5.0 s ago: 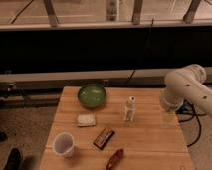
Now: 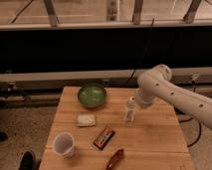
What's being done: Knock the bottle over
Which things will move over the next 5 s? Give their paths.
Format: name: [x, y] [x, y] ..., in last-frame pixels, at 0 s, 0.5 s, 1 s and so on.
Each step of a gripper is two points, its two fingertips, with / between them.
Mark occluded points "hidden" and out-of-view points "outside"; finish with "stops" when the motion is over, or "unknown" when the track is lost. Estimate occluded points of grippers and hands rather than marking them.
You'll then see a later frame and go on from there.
small white bottle: [130, 110] [130, 110] [130, 110] [130, 110] [130, 110] [130, 110] [130, 110] [131, 110] [131, 109] [131, 110] [124, 115]
robot's right gripper: [137, 107]/[136, 106] [132, 107]/[131, 105] [130, 106]/[129, 105] [129, 106]/[129, 104] [129, 106]/[128, 104] [129, 106]/[128, 104] [128, 105]/[127, 104] [132, 102]/[132, 101] [137, 99]/[136, 97] [134, 98]/[133, 97] [128, 104]/[127, 102]

